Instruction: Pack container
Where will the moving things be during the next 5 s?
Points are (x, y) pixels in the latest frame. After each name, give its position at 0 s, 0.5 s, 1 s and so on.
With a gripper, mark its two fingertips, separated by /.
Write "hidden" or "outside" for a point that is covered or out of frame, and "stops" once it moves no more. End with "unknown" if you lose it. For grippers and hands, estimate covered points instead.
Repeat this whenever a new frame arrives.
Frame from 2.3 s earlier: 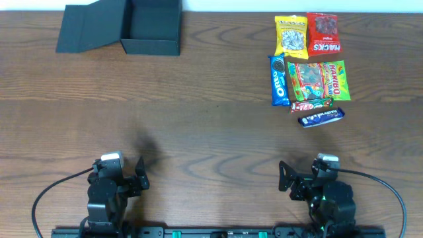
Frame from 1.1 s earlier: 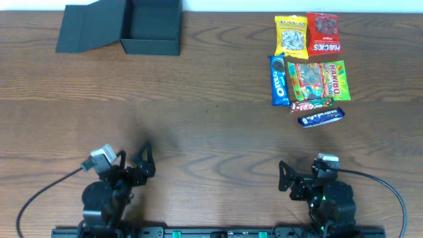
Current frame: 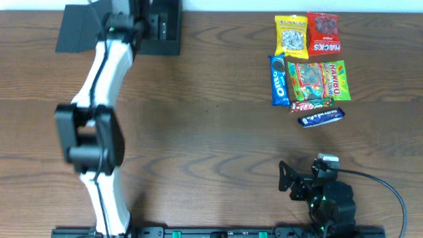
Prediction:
dark green box with hinged lid: (120, 26) (123, 40) (125, 54) (126, 60) (126, 60) (133, 65) (147, 72) (184, 83) (191, 89) (196, 94) (196, 94)
left gripper: (126, 28)/(163, 26) (133, 46)/(165, 49) (141, 61)/(168, 66) (143, 48)/(176, 53) (161, 52)/(183, 56) (181, 69)/(193, 73) (195, 80)/(205, 86) (224, 103)/(233, 110) (224, 116)/(236, 126) (217, 116)/(235, 130) (172, 102)/(204, 108)

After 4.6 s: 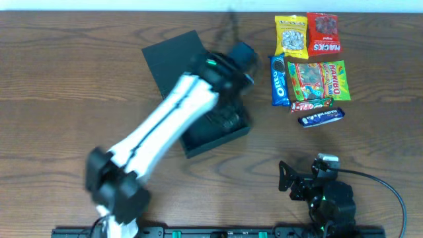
dark green box with hinged lid: (196, 94) (196, 94) (196, 94) (206, 91) (210, 89) stops
left gripper: (209, 106)/(231, 122) (163, 100)/(198, 104) (168, 114)/(185, 118) (172, 108)/(184, 110) (173, 102)/(188, 105) (163, 89)/(190, 92) (148, 87)/(185, 91) (124, 103)/(167, 108) (119, 110)/(163, 117) (123, 107)/(167, 115) (130, 99)/(174, 107)
right gripper: (282, 161)/(321, 161) (282, 161)/(321, 161) (282, 161)/(321, 161) (282, 161)/(321, 161) (282, 161)/(321, 161) (282, 161)/(321, 161) (282, 161)/(321, 161) (282, 161)/(321, 161) (275, 157)/(316, 168) (280, 141)/(322, 160) (302, 107)/(340, 124)

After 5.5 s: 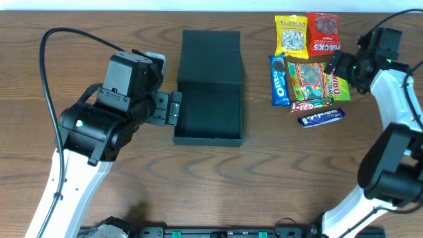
green Haribo bag: (319, 81) (319, 81) (319, 80) (323, 79) (323, 89) (278, 63) (247, 90) (216, 117) stops
red and green KitKat bar: (311, 104) (311, 104) (311, 104) (311, 104) (311, 114) stops
left gripper: (137, 91)/(180, 98) (140, 87)/(182, 95) (140, 87)/(182, 95) (140, 87)/(182, 95) (139, 83)/(181, 89) (83, 78)/(145, 78) (80, 82)/(143, 81) (78, 86)/(141, 85) stops
right gripper: (328, 69)/(360, 82) (326, 71)/(356, 86) (307, 73)/(337, 81) (316, 74)/(330, 78) (319, 81)/(328, 84) (283, 58)/(292, 61) (247, 85)/(256, 88) (211, 111)/(221, 116) (209, 113)/(224, 120) (210, 115)/(226, 124) (223, 107)/(243, 113)

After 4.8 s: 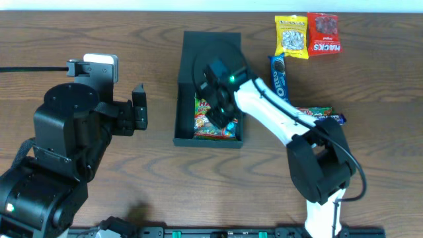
blue Oreo pack: (279, 80) (279, 80) (278, 81) (276, 83) (245, 93) (199, 114) (188, 117) (187, 114) stops
left gripper: (78, 85)/(141, 84) (78, 85)/(141, 84) (78, 85)/(141, 84) (78, 85)/(141, 84) (77, 83)/(140, 82) (77, 81)/(140, 79) (77, 80)/(140, 79) (77, 80)/(140, 78) (80, 78)/(142, 77) (87, 75)/(146, 75) (88, 74)/(147, 75)
right gripper: (210, 117)/(227, 126) (241, 93)/(267, 94) (262, 80)/(288, 78) (268, 85)/(281, 83) (237, 95)/(249, 91) (191, 116)/(203, 110) (180, 122)/(195, 115) (196, 99)/(225, 89) (241, 50)/(279, 44) (263, 35)/(300, 36) (271, 42)/(301, 42)

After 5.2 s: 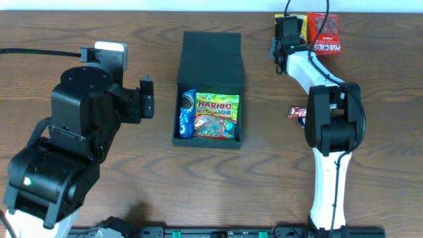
yellow candy bag: (291, 36) (286, 32) (262, 22) (246, 95) (218, 117) (220, 114) stops
left gripper: (89, 74)/(147, 75) (89, 76)/(147, 77) (86, 79)/(146, 81) (84, 82)/(145, 84) (84, 82)/(145, 85) (84, 82)/(145, 85) (84, 82)/(145, 85) (84, 82)/(145, 84) (84, 82)/(145, 84) (96, 74)/(153, 77) (122, 57)/(171, 62)
right gripper: (274, 45)/(301, 44) (278, 39)/(291, 38) (266, 32)/(277, 31) (240, 97)/(249, 91) (209, 122)/(218, 115) (208, 126)/(218, 118) (208, 123)/(224, 112) (202, 124)/(229, 107) (209, 104)/(239, 88) (259, 67)/(289, 60) (318, 50)/(346, 58)

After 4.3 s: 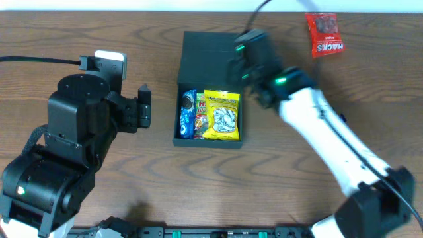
red Hacks bag: (325, 34) (325, 34) (325, 34) (325, 34) (325, 34) (326, 34) (321, 30) (313, 24) (234, 70) (226, 91) (224, 111)
left gripper: (84, 82)/(145, 84) (110, 65)/(163, 69) (133, 50)/(179, 56) (135, 48)/(182, 54) (136, 48)/(182, 54) (136, 48)/(182, 54) (133, 46)/(179, 52) (129, 44)/(175, 50) (65, 41)/(123, 39) (61, 42)/(119, 38) (62, 43)/(119, 39)
right gripper: (231, 75)/(263, 61) (290, 58)/(320, 59) (338, 42)/(366, 55) (317, 31)/(348, 40) (311, 37)/(340, 42) (316, 41)/(333, 44) (312, 36)/(325, 38) (303, 28)/(316, 30) (218, 71)/(229, 65) (208, 88)/(220, 81) (204, 103)/(217, 96)

